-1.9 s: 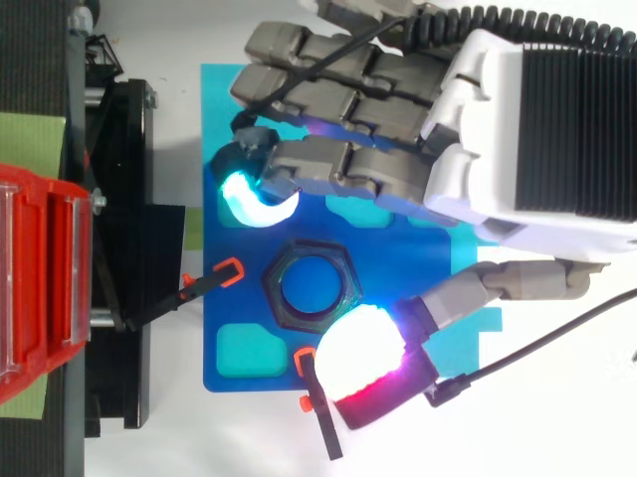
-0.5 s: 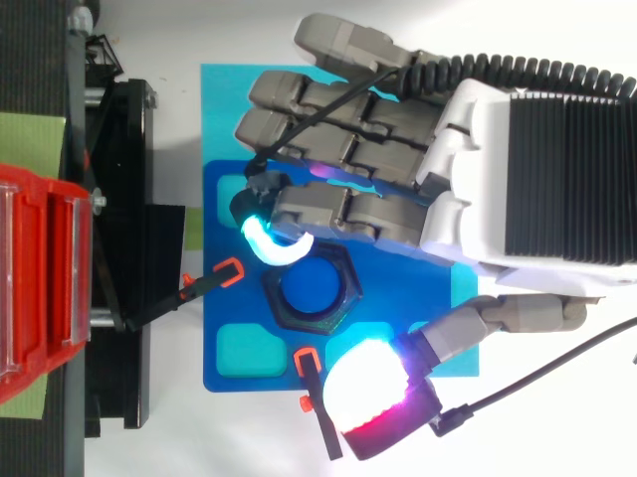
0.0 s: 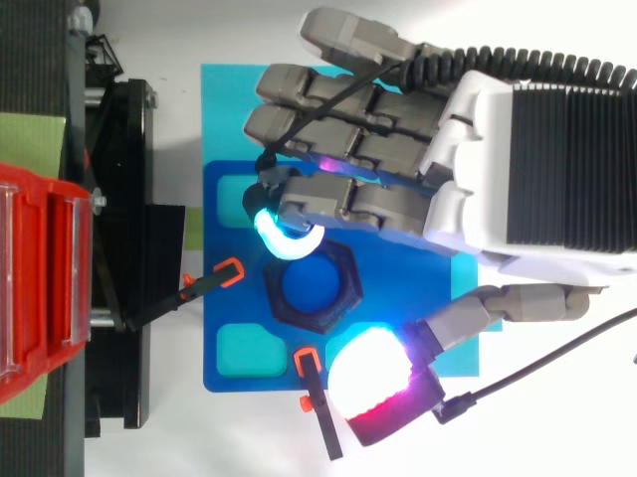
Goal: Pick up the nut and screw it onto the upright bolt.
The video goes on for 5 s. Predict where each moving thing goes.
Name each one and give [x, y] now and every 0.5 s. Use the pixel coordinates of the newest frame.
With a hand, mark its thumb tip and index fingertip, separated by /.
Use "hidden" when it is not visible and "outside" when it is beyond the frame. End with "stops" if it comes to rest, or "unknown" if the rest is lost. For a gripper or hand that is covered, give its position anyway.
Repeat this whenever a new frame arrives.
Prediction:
five-fingered robot hand: [355, 373]/[286, 243] [363, 344]/[315, 232] [368, 322]/[339, 222] [386, 324]/[358, 220] [385, 348]/[314, 221] [355, 394]/[256, 256] [342, 415]/[236, 277] [333, 429]/[225, 293] [332, 433]/[228, 302] [340, 421]/[242, 297] [348, 399]/[245, 279]

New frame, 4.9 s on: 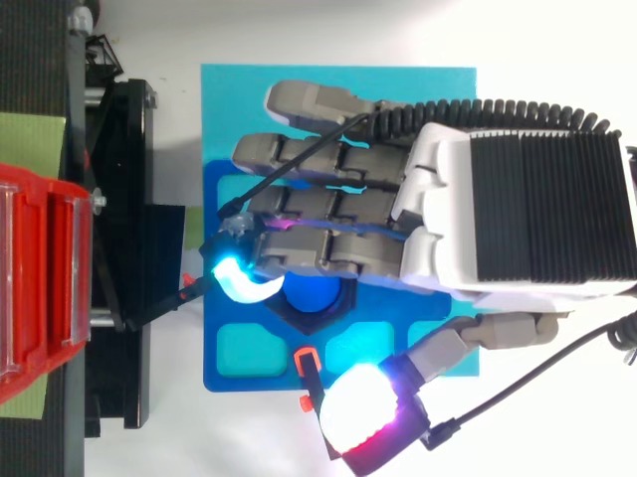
five-fingered robot hand: [345, 408]/[243, 286] [356, 367]/[258, 254] [363, 344]/[279, 238] [361, 338]/[281, 232] [353, 361]/[252, 246] [343, 384]/[227, 260] [349, 394]/[242, 277] [354, 375]/[256, 263] [364, 355]/[272, 245] [377, 338]/[289, 229] [374, 340]/[275, 225]

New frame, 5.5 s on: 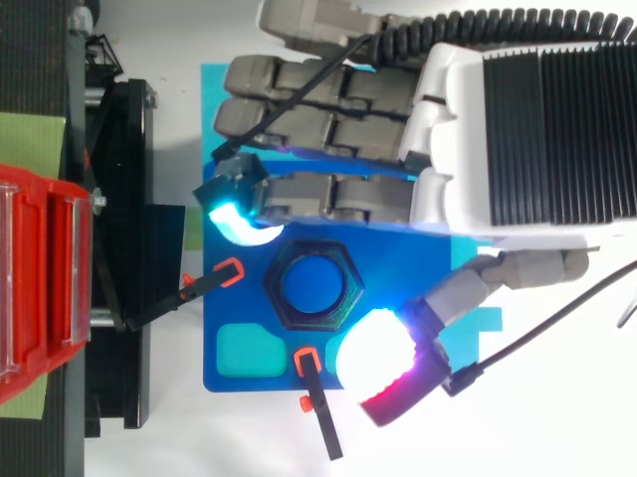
five-fingered robot hand: [361, 355]/[240, 230] [358, 406]/[244, 287] [366, 380]/[254, 266] [371, 353]/[277, 242] [376, 349]/[273, 238] [380, 344]/[270, 233] [379, 348]/[261, 236] [351, 381]/[231, 269] [344, 388]/[230, 280] [351, 374]/[247, 273] [358, 344]/[271, 246]

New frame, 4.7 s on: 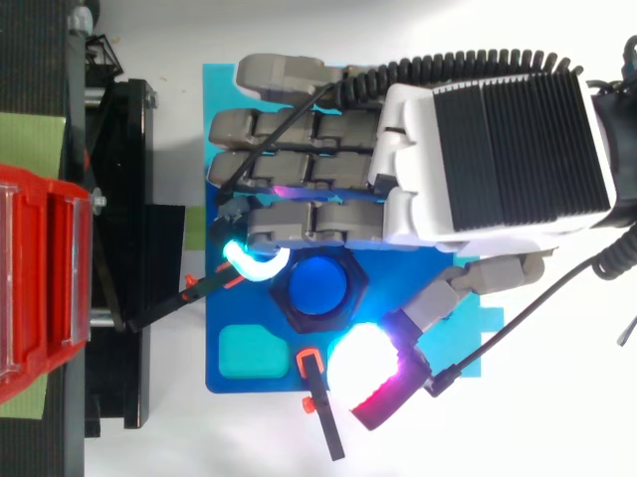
five-fingered robot hand: [352, 365]/[253, 265] [361, 330]/[284, 234] [369, 313]/[309, 220] [373, 308]/[276, 211] [373, 308]/[277, 211] [373, 309]/[290, 214] [374, 305]/[307, 212] [379, 285]/[289, 192] [382, 332]/[267, 236] [384, 333]/[285, 239] [385, 318]/[313, 229]

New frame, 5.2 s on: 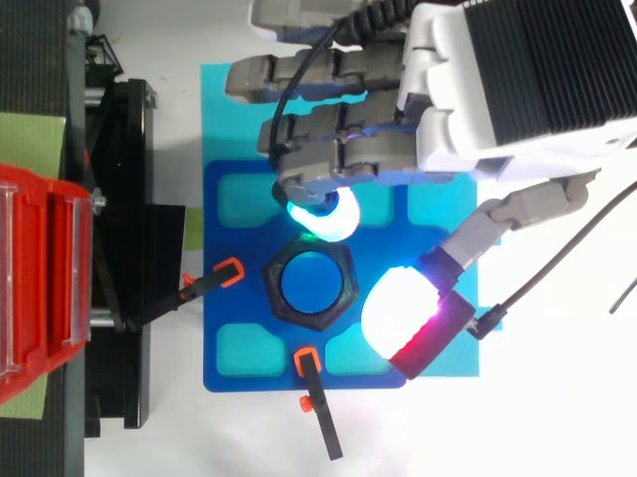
five-fingered robot hand: [386, 312]/[324, 225] [389, 304]/[323, 216] [391, 341]/[275, 242] [355, 369]/[222, 259] [317, 368]/[198, 257] [318, 395]/[203, 287] [325, 408]/[212, 303] [334, 402]/[221, 300] [339, 390]/[228, 291] [345, 380]/[237, 283] [355, 358]/[253, 265]

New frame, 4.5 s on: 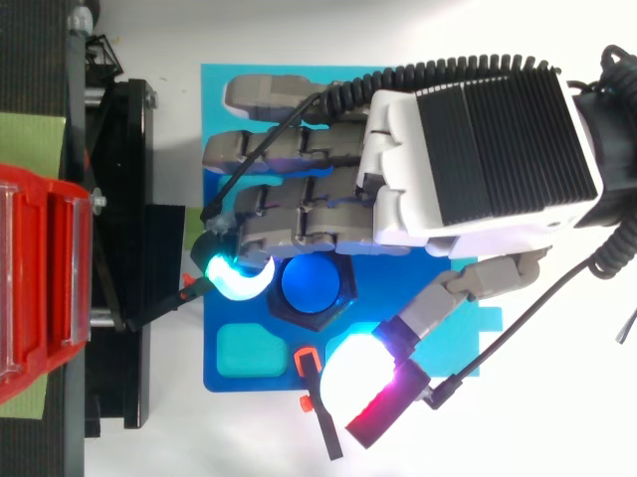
five-fingered robot hand: [345, 380]/[237, 283] [355, 358]/[253, 265] [364, 337]/[269, 247] [373, 316]/[286, 230] [402, 311]/[296, 211] [381, 339]/[246, 220] [365, 366]/[233, 247] [375, 356]/[255, 247] [375, 351]/[260, 246] [378, 334]/[275, 238] [384, 311]/[297, 226]

